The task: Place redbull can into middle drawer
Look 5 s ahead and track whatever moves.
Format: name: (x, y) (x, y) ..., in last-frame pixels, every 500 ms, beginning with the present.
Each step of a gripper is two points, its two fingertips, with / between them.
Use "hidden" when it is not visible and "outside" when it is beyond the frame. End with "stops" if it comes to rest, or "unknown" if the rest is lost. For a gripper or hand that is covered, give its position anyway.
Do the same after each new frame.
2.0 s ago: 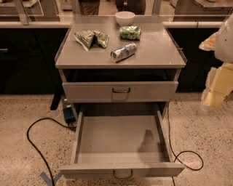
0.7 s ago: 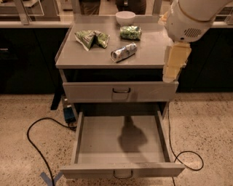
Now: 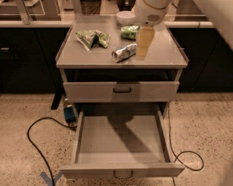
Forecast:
robot gripper with yellow fingers: (140, 58)/(132, 12) (131, 53)/(125, 11) (134, 52)/(128, 13) (135, 53)/(130, 17) (134, 57)/(129, 22) (133, 60)/(127, 27) (131, 62)/(123, 29) (129, 65)/(121, 34) (127, 66)/(120, 39) (126, 66)/(120, 43) (125, 66)/(121, 50)

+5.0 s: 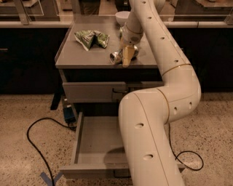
silver and blue redbull can: (124, 55) (123, 52) (130, 42) (140, 29) (146, 18) (149, 31) (151, 44) (153, 67) (153, 78) (150, 86) (146, 93)
robot gripper with yellow fingers: (125, 66)/(121, 50) (123, 63)/(120, 48) (128, 52)/(127, 37) (135, 40)/(136, 23) (140, 32)/(142, 12) (142, 44)/(145, 24) (143, 55)/(149, 36) (144, 77)/(152, 59) (144, 87)/(152, 70) (142, 94)/(150, 78) (138, 101)/(146, 85)

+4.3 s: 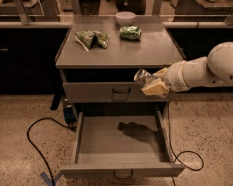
silver and blue redbull can: (151, 84) (147, 90) (144, 97) (140, 108) (135, 124) (132, 137) (129, 141) (127, 142) (121, 134) (118, 127) (121, 131)
robot gripper with yellow fingers: (143, 92)/(151, 76) (140, 99)/(147, 83) (136, 105)/(144, 90) (132, 115)/(140, 100) (129, 131)/(136, 117) (125, 143)/(133, 130) (123, 147)/(130, 135) (120, 147)/(128, 136) (115, 138)/(123, 128) (112, 131)/(120, 122) (114, 134)/(122, 126)

